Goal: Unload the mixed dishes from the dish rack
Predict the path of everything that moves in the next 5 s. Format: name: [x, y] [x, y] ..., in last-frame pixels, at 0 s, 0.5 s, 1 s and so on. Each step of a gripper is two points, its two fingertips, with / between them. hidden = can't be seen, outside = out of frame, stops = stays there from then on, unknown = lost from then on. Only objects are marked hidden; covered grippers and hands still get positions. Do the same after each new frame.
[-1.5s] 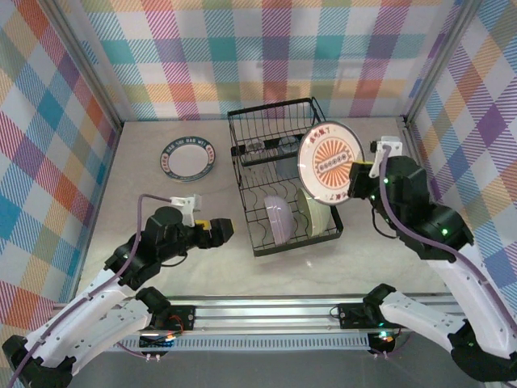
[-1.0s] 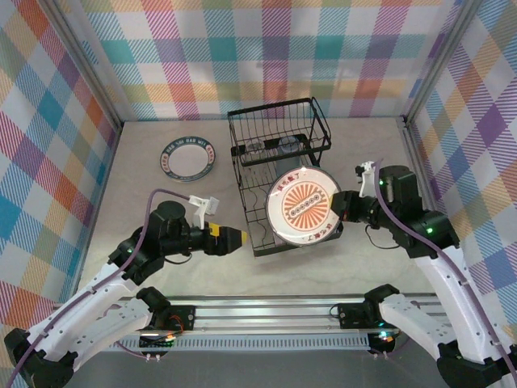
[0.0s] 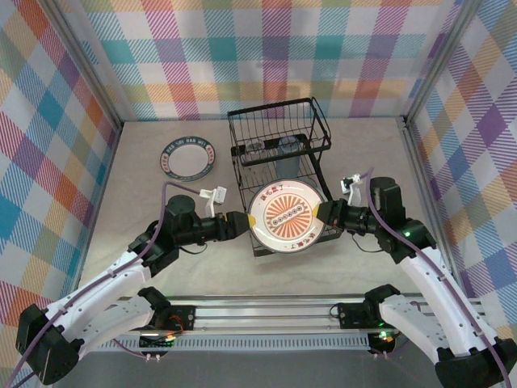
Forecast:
white plate with orange sunburst: [287, 216] [287, 216] [287, 217] [284, 216] [275, 215] [250, 202] [227, 177] [208, 148] [183, 131] [186, 143] [188, 152]
robot's left gripper: [247, 223]/[255, 221] [251, 224]/[256, 221] [254, 221]/[256, 220] [255, 220]/[255, 220] [247, 221]/[247, 221] [217, 210]/[218, 210] [198, 200]/[199, 199] [186, 164]/[186, 163] [162, 151]/[162, 150] [169, 160]/[169, 160] [172, 168]/[173, 167]
robot's right gripper: [314, 211]/[315, 212] [313, 212]/[314, 213] [312, 214]/[313, 214] [312, 213]/[313, 213] [307, 210]/[322, 214] [313, 215]/[326, 210] [309, 223]/[321, 213] [309, 231]/[319, 216] [310, 234]/[319, 218] stops

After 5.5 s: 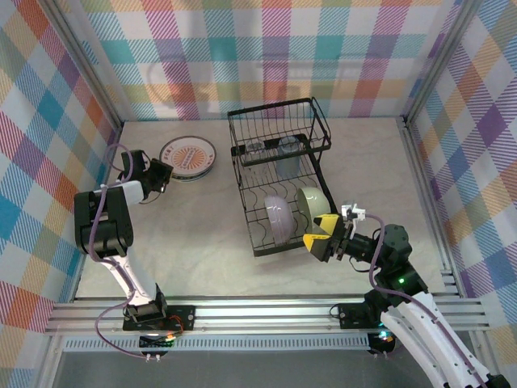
black wire dish rack: [284, 175] [284, 175] [284, 175] [284, 175] [284, 175] [284, 175] [284, 175] [284, 175] [284, 175] [276, 174] [266, 174]
purple bowl: [279, 219] [279, 219] [279, 219] [279, 219] [279, 219] [279, 219] [279, 219] [279, 219] [279, 219] [267, 217] [253, 216]
pale green bowl: [313, 211] [313, 211] [313, 211] [313, 211] [313, 211] [313, 211] [313, 211] [313, 211] [313, 211] [304, 211] [291, 213]
robot's left gripper: [171, 170]/[171, 169] [171, 168]/[171, 166] [170, 171]/[173, 162] [165, 174]/[175, 153] [163, 177]/[175, 155] [156, 175]/[171, 153] [169, 197]/[189, 180] [190, 224]/[207, 215] [200, 228]/[210, 221] [208, 225]/[216, 219] [225, 225]/[238, 220]
robot's right gripper: [304, 236]/[313, 220] [304, 236]/[313, 220] [303, 236]/[313, 220] [303, 237]/[313, 221] [302, 237]/[313, 220] [308, 226]/[324, 215] [336, 197]/[359, 207] [351, 205]/[359, 218] [339, 210]/[345, 218] [328, 210]/[335, 217] [313, 215]/[320, 222]

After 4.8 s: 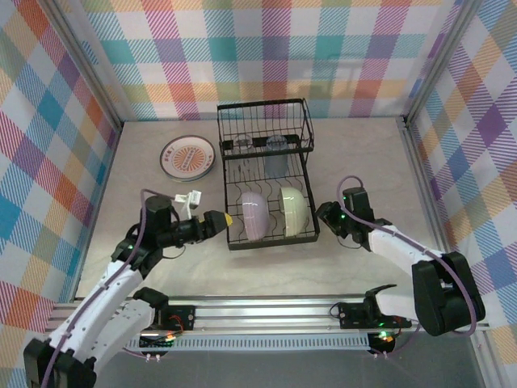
robot's left gripper: [221, 226]/[231, 220] [229, 216]/[241, 212] [237, 209]/[246, 206] [240, 204]/[244, 200] [243, 205]/[245, 203] [246, 204]/[246, 203] [248, 201]/[248, 200] [247, 200]/[247, 199] [250, 201]/[250, 200] [255, 203]/[255, 202] [258, 199]/[258, 198]
robot's right gripper: [318, 212]/[325, 219] [311, 220]/[323, 227] [316, 223]/[336, 231] [314, 225]/[333, 232] [308, 224]/[328, 231] [305, 229]/[322, 232] [304, 230]/[320, 233] [304, 230]/[321, 233] [304, 231]/[321, 235] [304, 232]/[321, 235] [305, 233]/[324, 237]

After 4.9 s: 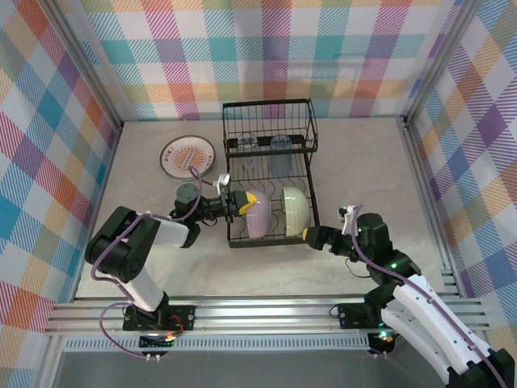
black wire dish rack: [271, 173] [273, 172] [273, 172] [275, 171] [277, 170] [279, 168] [278, 167] stops
purple bowl: [258, 213] [260, 212] [262, 212] [264, 211] [267, 210] [267, 209] stops
pale green bowl: [296, 211] [297, 210] [298, 210] [300, 209] [301, 208] [303, 205] [302, 204] stops
robot's left gripper: [257, 200]/[257, 199] [259, 198]/[259, 197] [260, 197]/[260, 196] [262, 195]/[262, 194] [265, 195]/[265, 194] [267, 194]/[267, 192] [267, 194]/[267, 193] [266, 192]/[266, 191] [266, 188]/[266, 186] [267, 190]/[267, 189] [269, 191]/[269, 190]
robot's right gripper: [304, 233]/[323, 236] [307, 233]/[327, 237] [317, 231]/[340, 238] [319, 231]/[338, 237] [320, 227]/[328, 229] [325, 224]/[325, 224] [325, 224]/[325, 224] stops

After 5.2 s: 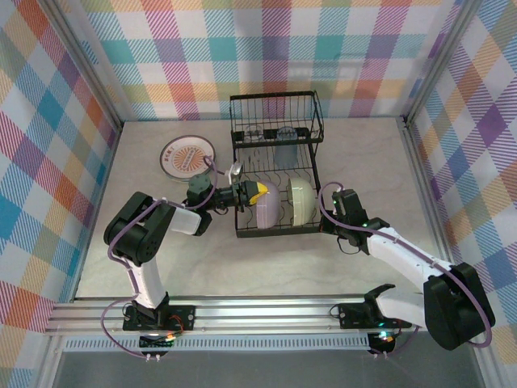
purple bowl: [268, 205] [268, 205] [269, 205] [270, 205] [272, 205] [265, 201] [252, 194] [238, 206] [252, 213] [262, 220] [266, 226]
robot's left gripper: [269, 192]/[269, 191] [269, 193]/[269, 192] [270, 192]/[270, 192] [276, 193]/[276, 192] [280, 197]/[281, 196] [271, 195]/[271, 194] [261, 187]/[262, 187] [254, 209]/[255, 209] [260, 237]/[260, 239] [258, 253]/[258, 255] [260, 256]/[260, 257]
robot's right gripper: [323, 220]/[323, 220] [323, 220]/[323, 221] [323, 220]/[323, 221] [322, 219]/[323, 219] [319, 218]/[319, 218] [318, 218]/[318, 218] [315, 220]/[322, 221] [315, 206]/[341, 212] [319, 206]/[347, 210] [310, 209]/[337, 209] [289, 223]/[312, 216]

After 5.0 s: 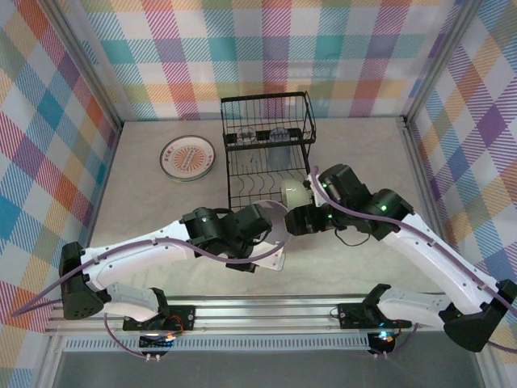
purple bowl: [266, 226] [269, 229] [269, 228] [270, 228] [271, 228] [272, 228] [292, 214] [328, 187] [357, 165] [358, 162] [359, 160]
robot's left gripper: [260, 256]/[260, 258] [262, 259]/[261, 261] [261, 258]/[261, 259] [261, 256]/[261, 258] [261, 255]/[261, 256] [273, 227]/[264, 261] [265, 210]/[268, 250] [232, 210]/[253, 242] [232, 228]/[251, 248] [225, 238]/[242, 256] [225, 240]/[242, 257]
robot's right gripper: [288, 223]/[312, 216] [284, 223]/[299, 218] [286, 225]/[297, 220] [287, 225]/[295, 222] [289, 221]/[291, 221] [292, 223]/[294, 222] [308, 206]/[309, 206] [373, 176]/[374, 177] [379, 178]/[380, 179] [378, 170]/[379, 171] [380, 172]/[381, 172]

